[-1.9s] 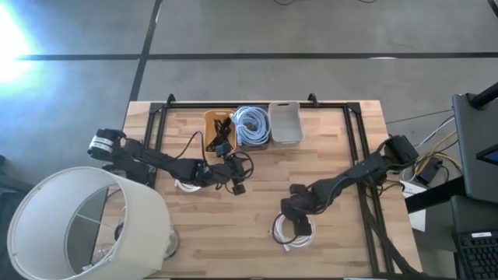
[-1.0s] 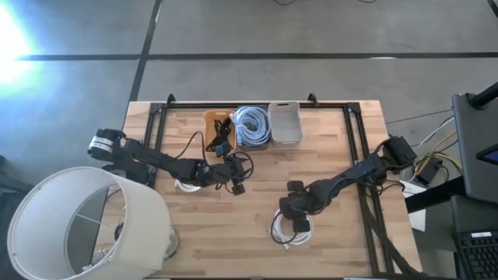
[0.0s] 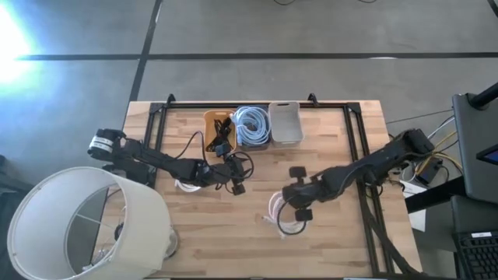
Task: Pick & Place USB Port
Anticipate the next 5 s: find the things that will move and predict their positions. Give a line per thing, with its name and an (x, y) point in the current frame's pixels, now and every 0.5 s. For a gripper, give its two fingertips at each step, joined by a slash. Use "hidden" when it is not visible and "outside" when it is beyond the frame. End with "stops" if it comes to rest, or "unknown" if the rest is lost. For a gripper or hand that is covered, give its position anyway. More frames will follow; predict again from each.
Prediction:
white coiled cable: (286, 213) (285, 163) (282, 139) (280, 121) (281, 125) stops
robot's left gripper: (248, 160)/(251, 168) (248, 160)/(251, 168) (248, 159)/(250, 168) (247, 158)/(250, 167) (247, 157)/(250, 166) (247, 157)/(250, 165) (244, 158)/(247, 166) (226, 164)/(229, 171) (210, 176)/(215, 182) (208, 180)/(213, 185) (206, 179)/(211, 184)
robot's right gripper: (288, 197)/(288, 196) (288, 151)/(289, 150) (285, 117)/(285, 117) (283, 108)/(283, 107) (282, 114)/(282, 112) (282, 114)/(284, 109) (281, 117)/(283, 110) (280, 132)/(281, 125) (276, 143)/(276, 136) stops

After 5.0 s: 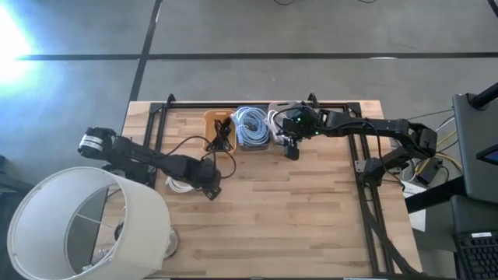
white coiled cable: (184, 177) (183, 176) (208, 175) (230, 177) (247, 179) (250, 181) (254, 182) (260, 182) (270, 172) (280, 143) (280, 133)
robot's left gripper: (206, 179)/(211, 184) (195, 178)/(201, 182) (213, 182)/(214, 182) (233, 190)/(234, 191) (248, 194)/(248, 195) (252, 192)/(252, 194) (252, 191)/(252, 193) (252, 187)/(251, 192) (250, 183)/(250, 190) stops
robot's right gripper: (276, 144)/(276, 136) (276, 144)/(276, 136) (275, 145)/(275, 138) (267, 175)/(264, 167) (264, 185)/(260, 177) (259, 186)/(255, 179) (260, 180)/(259, 180) (263, 182)/(263, 181) (276, 171)/(276, 171) (290, 140)/(290, 139) (299, 107)/(299, 107)

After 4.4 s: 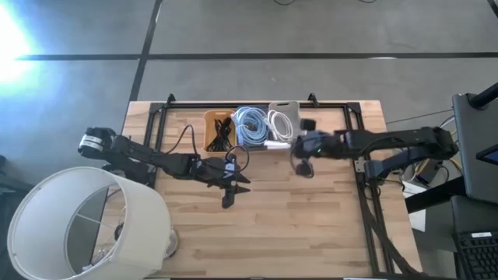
white coiled cable: (280, 145) (280, 135) (279, 124) (279, 114) (280, 116) (281, 119) stops
robot's left gripper: (250, 182)/(250, 189) (250, 182)/(250, 189) (250, 182)/(250, 190) (250, 183)/(250, 190) (250, 183)/(250, 190) (249, 183)/(250, 190) (249, 183)/(249, 190) (244, 174)/(244, 181) (217, 152)/(218, 160) (204, 152)/(205, 159) (198, 151)/(199, 158)
robot's right gripper: (287, 147)/(287, 146) (301, 109)/(301, 109) (294, 112)/(295, 112) (289, 112)/(289, 112) (288, 116)/(289, 116) (286, 118)/(289, 116) (276, 117)/(280, 113) (276, 128)/(279, 124) (290, 155)/(290, 151) (304, 166)/(303, 161) (317, 164)/(316, 159)

